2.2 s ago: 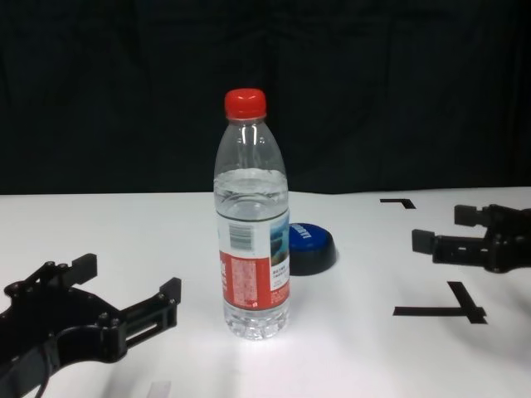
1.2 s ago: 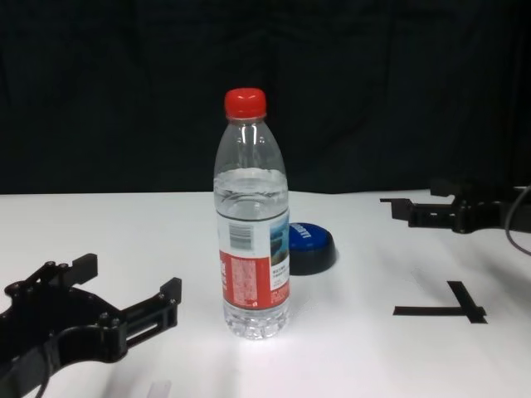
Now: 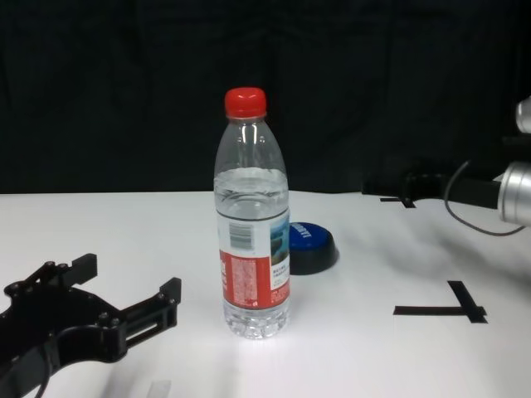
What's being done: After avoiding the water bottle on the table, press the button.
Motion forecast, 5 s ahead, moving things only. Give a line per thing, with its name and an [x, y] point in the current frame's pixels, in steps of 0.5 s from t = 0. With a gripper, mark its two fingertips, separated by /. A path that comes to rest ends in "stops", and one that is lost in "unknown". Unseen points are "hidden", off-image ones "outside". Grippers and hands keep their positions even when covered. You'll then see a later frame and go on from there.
robot's right gripper: [349, 170]/[384, 159] [335, 175]/[370, 166] [334, 175]/[369, 166] [335, 175]/[370, 166] [342, 157]/[377, 148] [343, 141]/[380, 132] [323, 152]/[359, 142] [305, 174]/[340, 164] [302, 174]/[337, 164] [306, 163]/[341, 154] [303, 171]/[338, 162]

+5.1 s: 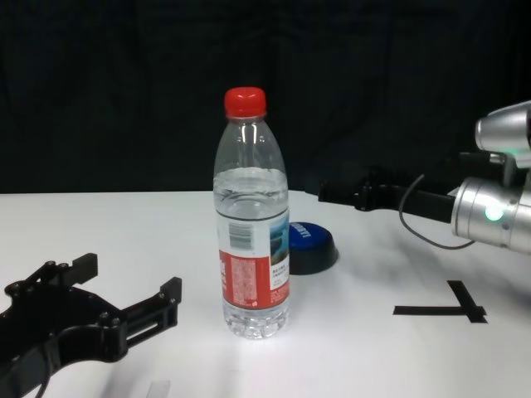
robot's right gripper: [303, 172]/[338, 162] [305, 171]/[339, 161] [323, 158]/[358, 149] [331, 169]/[366, 160] [319, 189]/[354, 179] [303, 196]/[338, 185] [302, 196]/[336, 184] [301, 197]/[336, 185] [308, 187]/[343, 176] [329, 167]/[365, 155] [336, 146]/[371, 132]

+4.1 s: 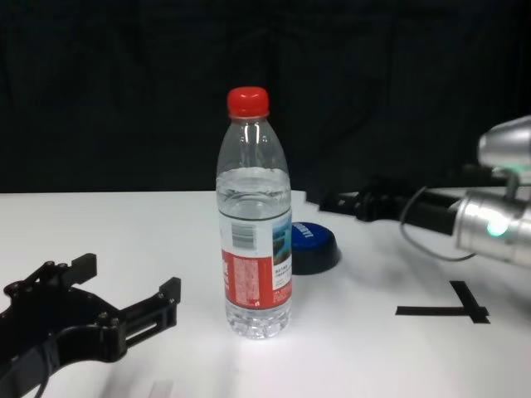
robot's right gripper: [312, 184]/[348, 173] [333, 163]/[368, 150] [335, 142]/[370, 128] [324, 138]/[357, 122] [315, 156]/[347, 137] [317, 180]/[350, 160] [336, 190]/[372, 175] [345, 187]/[381, 174] [333, 185]/[369, 171] [313, 191]/[349, 177] [302, 205]/[338, 189]

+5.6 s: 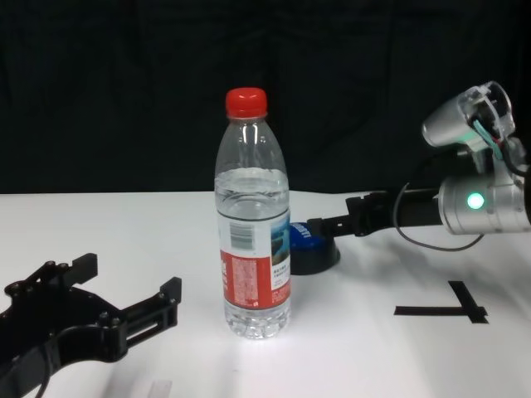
robot's right gripper: [301, 214]/[338, 198] [304, 211]/[344, 194] [307, 209]/[347, 192] [300, 212]/[340, 194] [296, 220]/[336, 201] [302, 200]/[344, 185] [319, 163]/[362, 154] [355, 140]/[401, 132] [419, 139]/[475, 132] [475, 153]/outside [483, 200]/outside

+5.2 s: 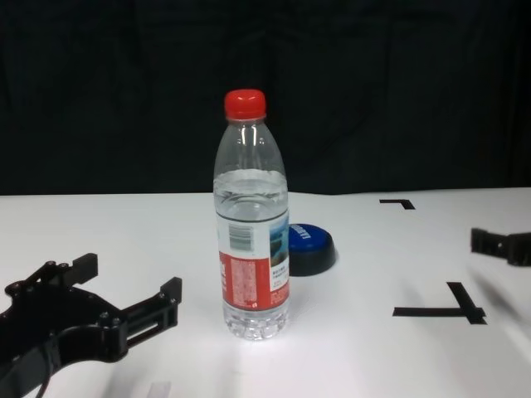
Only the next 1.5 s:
robot's right gripper: [476, 221]/outside [459, 244]/[526, 244] [452, 249]/[519, 247] [454, 248]/[521, 246]

